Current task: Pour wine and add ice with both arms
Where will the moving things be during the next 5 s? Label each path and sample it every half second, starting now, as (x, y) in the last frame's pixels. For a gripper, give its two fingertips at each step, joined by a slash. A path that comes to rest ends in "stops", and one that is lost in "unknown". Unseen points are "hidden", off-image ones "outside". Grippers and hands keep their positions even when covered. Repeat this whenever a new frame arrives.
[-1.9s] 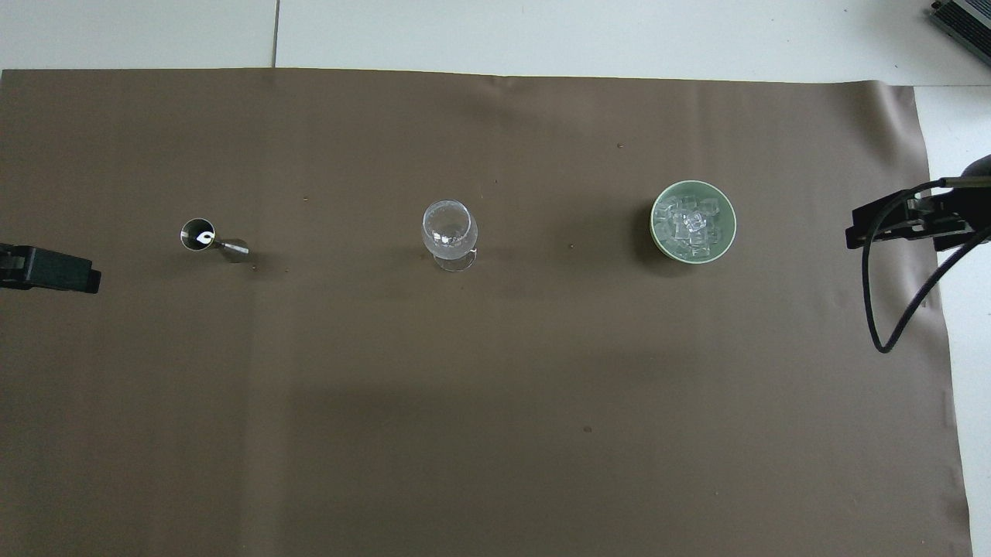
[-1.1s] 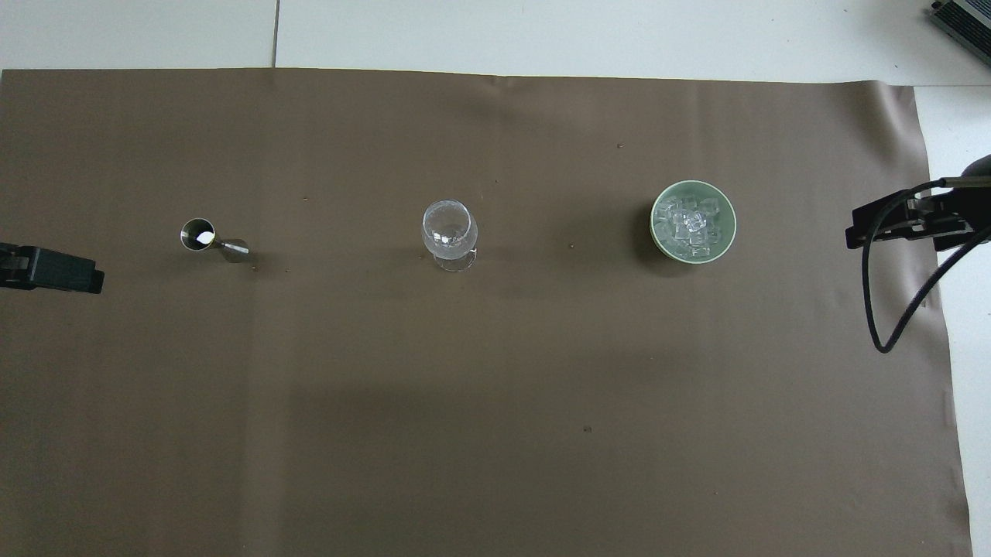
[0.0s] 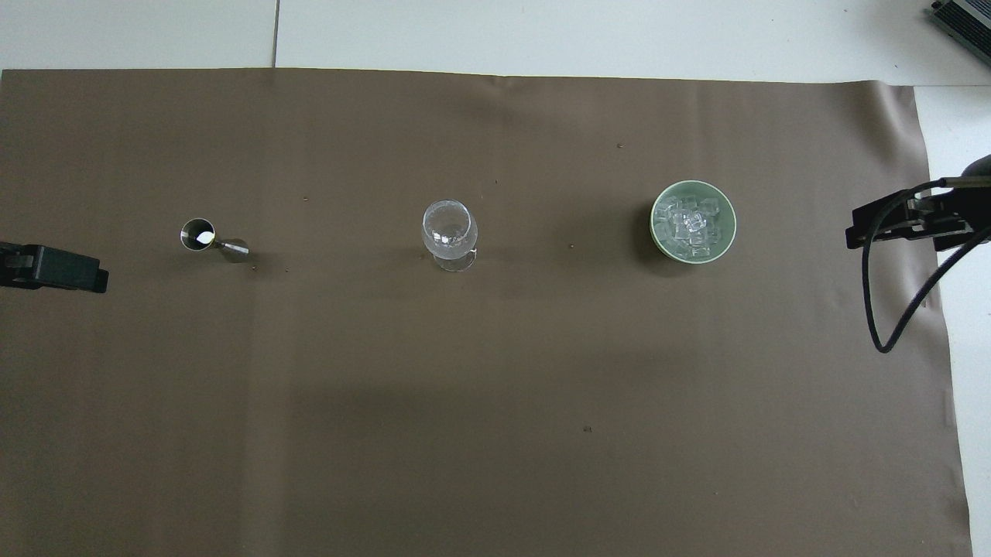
robot's left gripper: (98, 280)/(9, 276) (119, 278)/(35, 286) (107, 280)/(38, 310) (104, 284)/(61, 339) (123, 273)/(100, 334) (128, 256)/(119, 319) (156, 255)/(154, 314) (168, 239)/(175, 294) (198, 221)/(210, 273) (207, 224)/(220, 275) (212, 223)/(226, 273)

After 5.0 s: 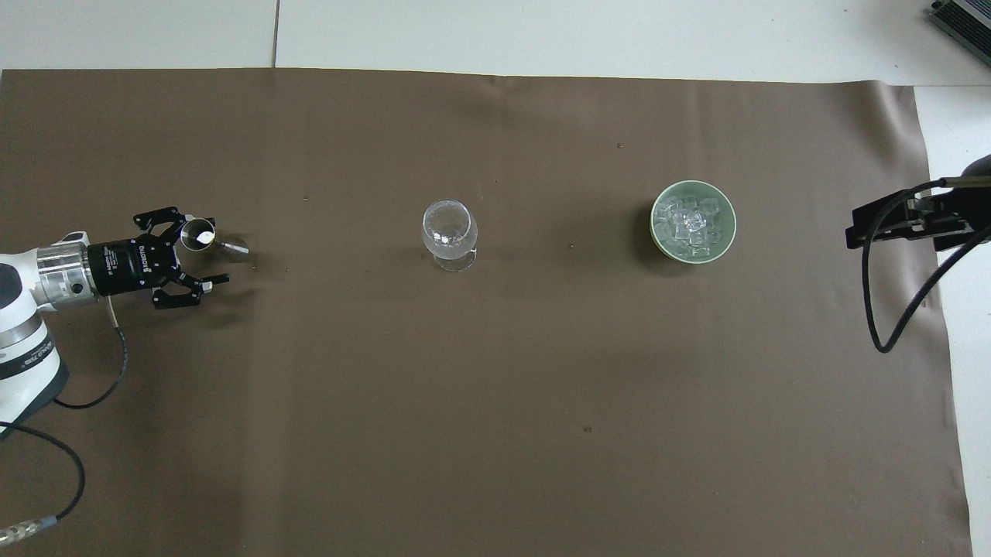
steel jigger: (215, 241) (215, 241) (215, 241) (216, 245) (225, 245) (244, 228) (279, 214) (324, 204) (365, 196) (386, 191) (397, 194)
robot's left gripper: (213, 223)/(226, 273) (218, 225)/(230, 269) (224, 231)/(232, 261) (228, 237)/(233, 254) (236, 239)/(239, 250) (252, 225)/(254, 237) (292, 205)/(294, 220) (335, 198)/(336, 213) (376, 193)/(379, 207) (390, 188)/(394, 202) (398, 193)/(402, 207)

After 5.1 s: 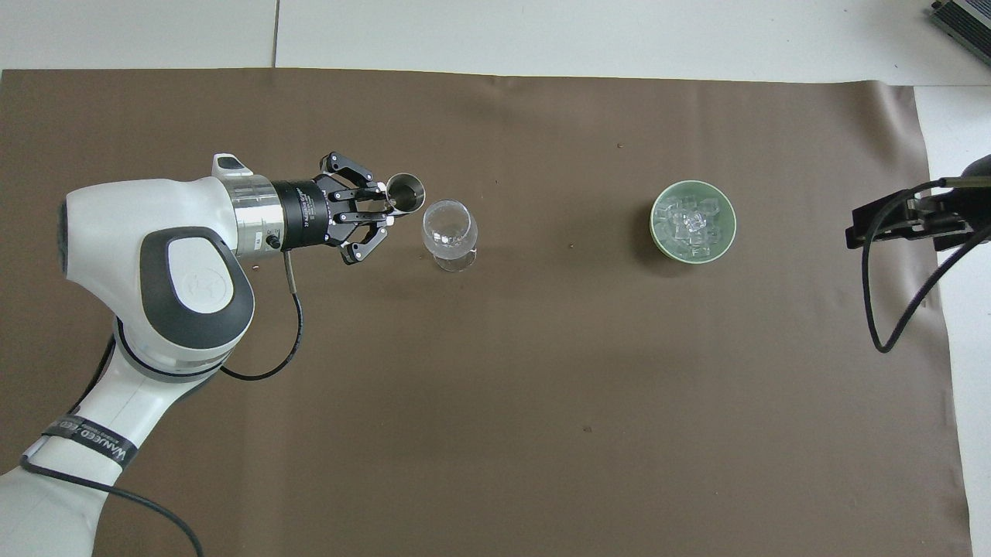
robot's left gripper: (399, 193)/(402, 207) (410, 191)/(413, 206) (403, 186)/(406, 201) (401, 181)/(404, 196) (404, 178)/(406, 193) (403, 173)/(404, 188) (405, 171)/(405, 186) (404, 169)/(403, 183) (403, 164)/(401, 177) stops

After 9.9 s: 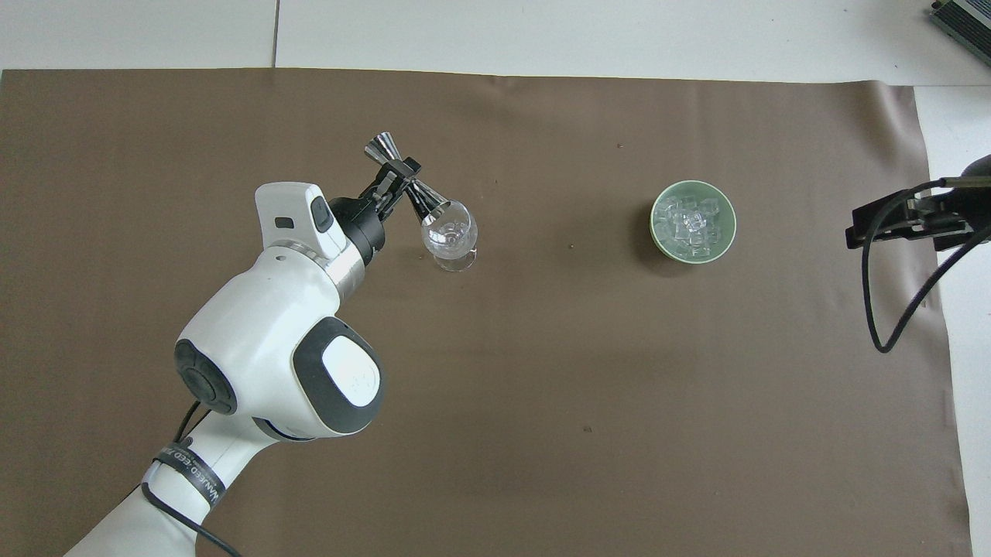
steel jigger: (407, 178) (416, 179) (417, 179) (418, 182) (420, 192) (380, 188) (343, 212) (303, 239) (284, 251) (259, 245) (247, 239)
robot's left gripper: (412, 161)/(406, 171) (421, 164)/(414, 174) (421, 163)/(415, 173) (420, 163)/(414, 173) (424, 172)/(419, 183) (379, 165)/(377, 179) (341, 189)/(341, 205) (306, 225)/(306, 241) (296, 245)/(294, 260) (274, 240)/(273, 255) (262, 236)/(261, 250)
robot's right gripper: (936, 240)/(852, 239) (936, 240)/(852, 239) (936, 240)/(852, 239) (936, 240)/(852, 239) (936, 240)/(852, 239) (936, 240)/(852, 239) (936, 240)/(852, 239) (946, 240)/(863, 237) (860, 218)/(787, 218) (782, 200)/(718, 200) (752, 211)/(691, 211)

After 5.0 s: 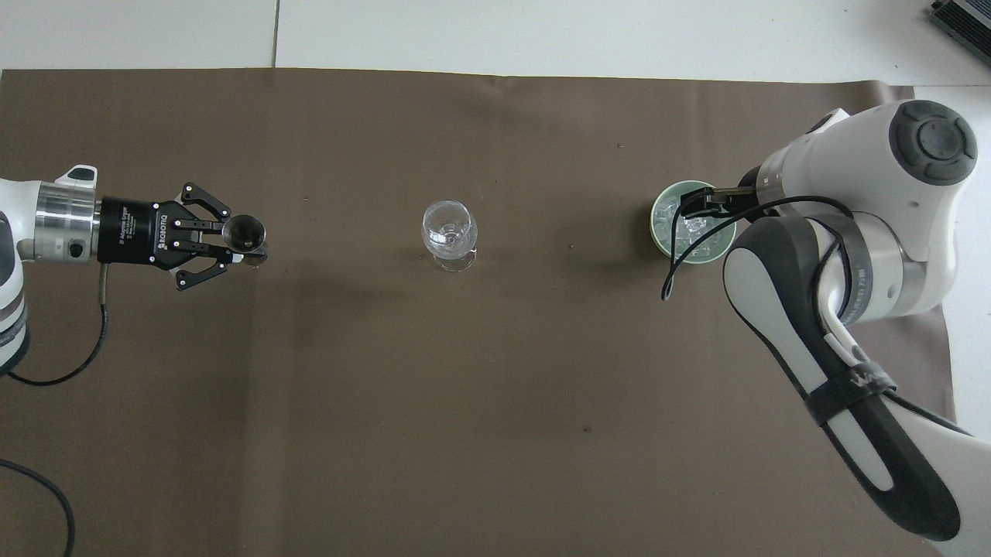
steel jigger: (246, 238) (237, 234) (224, 238) (218, 242) (214, 243) (211, 244) (212, 246) (212, 248) (210, 252) (209, 255) (209, 261)
robot's left gripper: (262, 236)/(261, 250) (256, 227)/(257, 242) (241, 238)/(242, 251) (237, 240)/(238, 252) (231, 240)/(232, 252) (226, 242)/(227, 253) (228, 244)/(229, 255) (230, 245)/(231, 257) (223, 249)/(224, 261) (225, 250)/(226, 263) (223, 242)/(225, 272)
robot's right gripper: (749, 213)/(689, 213) (735, 223)/(678, 223) (729, 225)/(674, 225) (726, 227)/(672, 221) (717, 232)/(669, 221) (709, 231)/(675, 223) (707, 231)/(677, 224) (706, 229)/(676, 222) (706, 226)/(678, 220) (701, 225)/(684, 220) (705, 217)/(687, 213)

